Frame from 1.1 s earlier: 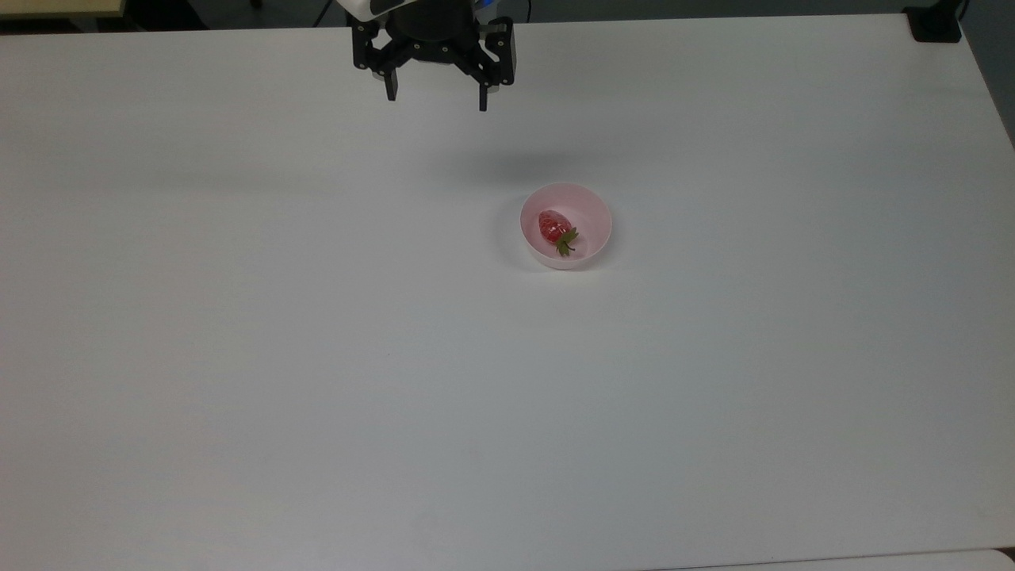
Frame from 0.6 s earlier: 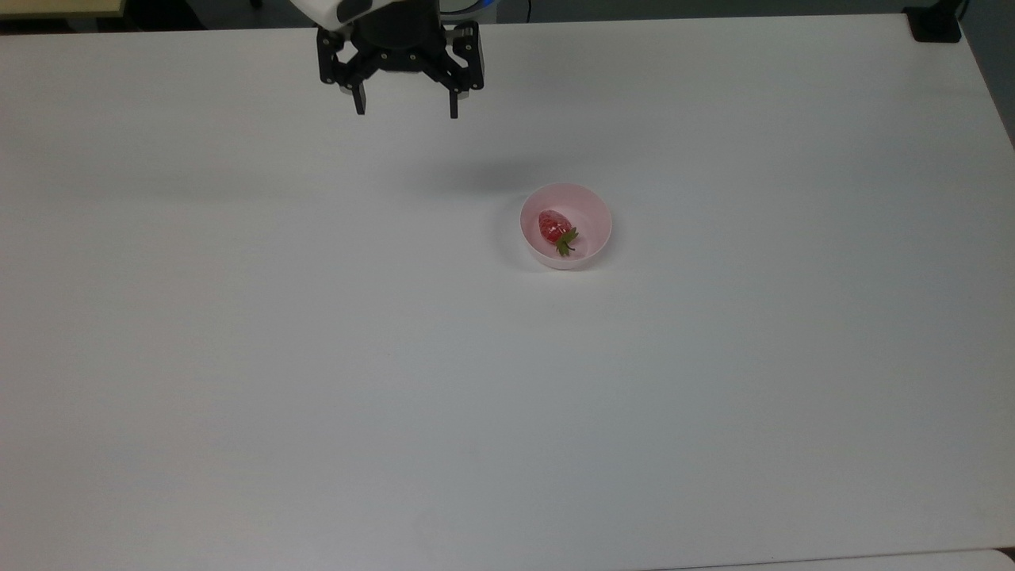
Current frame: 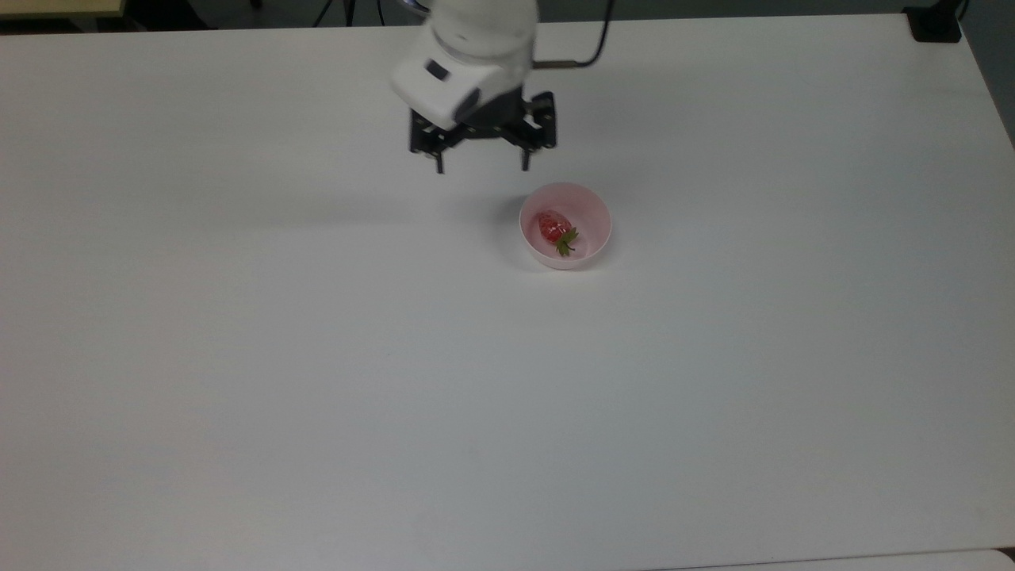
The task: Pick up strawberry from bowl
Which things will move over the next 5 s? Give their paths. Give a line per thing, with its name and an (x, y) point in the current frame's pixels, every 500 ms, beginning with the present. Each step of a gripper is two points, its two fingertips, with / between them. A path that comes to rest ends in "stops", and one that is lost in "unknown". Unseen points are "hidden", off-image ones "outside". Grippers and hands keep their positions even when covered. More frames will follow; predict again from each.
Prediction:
red strawberry with green leaves: (557, 232) (557, 232) (558, 233) (560, 236) (561, 237) (565, 243) (535, 200) (471, 114) (386, 120) (345, 193) (373, 221)
gripper: (445, 170)/(525, 172) (510, 197)/(581, 199) (541, 243)/(604, 244) (541, 248)/(604, 249) (544, 250)/(584, 251) (551, 252)/(578, 252) (535, 226)/(565, 226) (459, 125)/(495, 125) (374, 118)/(410, 119) (324, 201)/(357, 201) (311, 208)/(371, 207)

